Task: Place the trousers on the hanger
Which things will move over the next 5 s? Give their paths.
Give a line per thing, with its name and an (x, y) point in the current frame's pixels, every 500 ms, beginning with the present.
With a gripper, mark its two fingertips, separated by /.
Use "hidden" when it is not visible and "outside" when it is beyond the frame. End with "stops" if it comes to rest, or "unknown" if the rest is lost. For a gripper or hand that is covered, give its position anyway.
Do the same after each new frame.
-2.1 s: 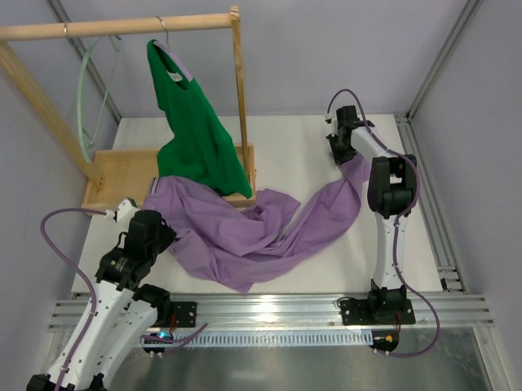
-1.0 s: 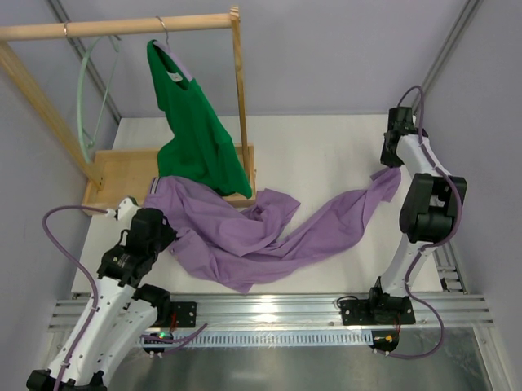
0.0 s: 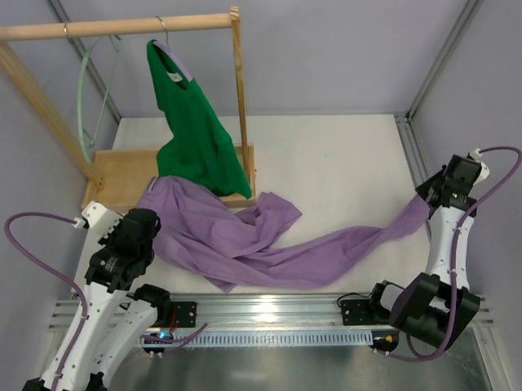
robot's left gripper: (127, 229)/(128, 228) (122, 233)/(123, 233) (104, 230)/(125, 205) (139, 221)/(158, 198) (148, 221)/(165, 196) (146, 218)/(159, 193) (151, 210)/(164, 187) (156, 210)/(168, 187) (154, 209)/(168, 188) (153, 206)/(167, 184) (154, 203)/(167, 181)
robot's right gripper: (424, 191)/(424, 191) (438, 187)/(438, 187) (419, 198)/(430, 215) (325, 190)/(339, 196) (320, 211)/(333, 216) (337, 221)/(350, 231) (360, 217)/(372, 230) (370, 191)/(374, 195) (369, 176)/(372, 180) (383, 197)/(386, 200) (392, 215)/(395, 220)

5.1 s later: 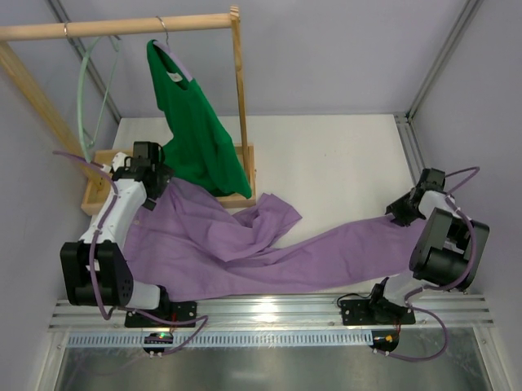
pale green hanger: (95, 96) (95, 96) (96, 93) (99, 70) (99, 70) (97, 85) (95, 95) stops
robot's left gripper: (155, 202)/(167, 179) (149, 202)/(164, 181) (149, 187)/(160, 167) (160, 196)/(169, 181) (167, 187)/(167, 186) (161, 179)/(161, 179) (148, 177)/(148, 177) (146, 186)/(146, 185) stops
robot's right gripper: (387, 214)/(391, 219) (323, 191)/(333, 196) (311, 200)/(321, 204) (295, 217)/(306, 218) (288, 213)/(299, 214) (295, 216)/(295, 216) (299, 192)/(299, 192) (256, 225)/(259, 224) (281, 205)/(294, 205) (300, 225)/(311, 226) (302, 224)/(311, 225)

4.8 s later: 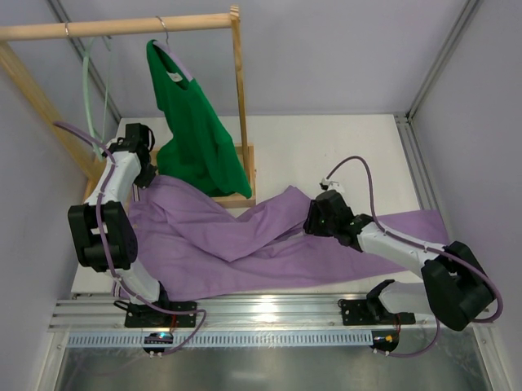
purple trousers: (258, 245) (258, 245) (262, 241) (262, 241) (262, 241) (263, 241) (261, 238) (262, 234) stops
robot's left gripper: (146, 186)/(146, 186) (146, 186)/(146, 186) (137, 187)/(137, 187) (131, 188)/(131, 187) (130, 187)/(130, 187) (130, 188)/(130, 188) (122, 191)/(122, 191) (122, 191)/(122, 191) (125, 191)/(125, 190) (128, 192)/(128, 192) (129, 194)/(129, 194)
robot's right gripper: (305, 225)/(314, 226) (299, 223)/(300, 223) (351, 171)/(351, 171) (332, 186)/(335, 186) (318, 198)/(337, 199) (328, 222)/(346, 226) (375, 170)/(375, 170) (385, 201)/(394, 201) (387, 163)/(407, 174) (391, 183)/(403, 195) (385, 184)/(393, 194)

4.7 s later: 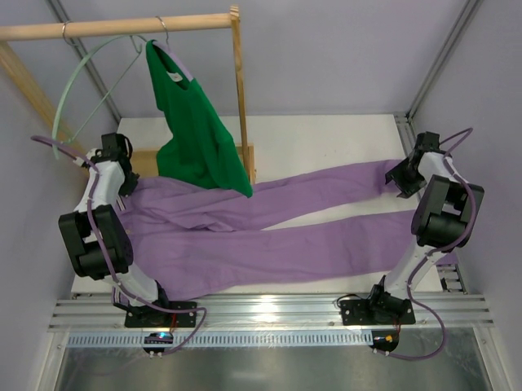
robot's left gripper: (129, 194)/(129, 194) (129, 194)/(129, 194) (124, 196)/(124, 195) (125, 194)/(126, 194) (127, 194)/(127, 194) (126, 194)/(126, 194) (127, 187)/(128, 187) (124, 187)/(136, 171) (120, 220)/(132, 202) (130, 259)/(136, 242) (133, 260)/(134, 259)
robot's right gripper: (388, 185)/(398, 196) (390, 189)/(390, 190) (412, 207)/(412, 207) (403, 191)/(414, 200) (396, 183)/(408, 193) (405, 187)/(405, 187) (413, 162)/(413, 162) (389, 156)/(400, 165) (349, 177)/(362, 184) (337, 195)/(351, 201) (339, 194)/(353, 199)

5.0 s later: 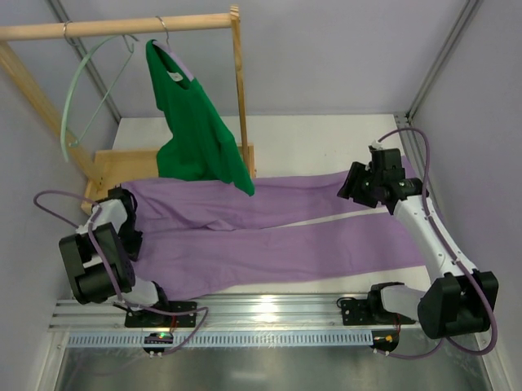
robot's left gripper: (133, 260)/(134, 259) (127, 248)/(127, 248) (119, 262)/(124, 245) (131, 281)/(134, 266) (129, 264)/(129, 264) (119, 242)/(119, 241) (106, 258)/(112, 235) (105, 287)/(104, 265) (114, 299)/(113, 281) (114, 288)/(114, 282) (114, 281)/(114, 280)
robot's right gripper: (339, 194)/(353, 199) (340, 189)/(355, 194) (342, 187)/(357, 192) (344, 191)/(359, 195) (345, 190)/(360, 195) (346, 190)/(361, 195) (343, 195)/(358, 200) (345, 196)/(360, 201) (345, 197)/(360, 201) (346, 197)/(362, 201) (348, 200)/(364, 205)

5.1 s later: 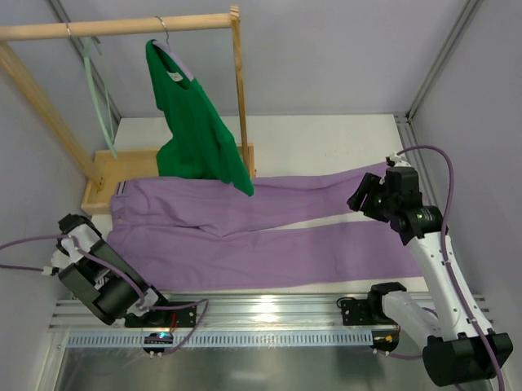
purple trousers: (264, 231) (263, 231) (263, 231) (263, 228) (263, 226) (263, 226) (263, 226) (263, 226) (260, 228) (256, 230) (257, 222)
robot's left gripper: (112, 277)/(112, 277) (102, 257)/(102, 257) (105, 255)/(105, 254) (107, 260)/(107, 260) (106, 263)/(106, 262) (106, 261)/(106, 261) (107, 258)/(107, 258) (105, 255)/(105, 255) (102, 255)/(102, 255) (94, 253)/(94, 253) (88, 246)/(88, 246)
robot's right gripper: (350, 201)/(367, 208) (411, 231)/(420, 245) (413, 262)/(418, 276) (408, 245)/(412, 258) (404, 233)/(411, 246) (425, 250)/(429, 264) (428, 256)/(429, 259) (431, 258)/(431, 258) (450, 253)/(450, 253) (468, 251)/(468, 251) (467, 217)/(467, 217)

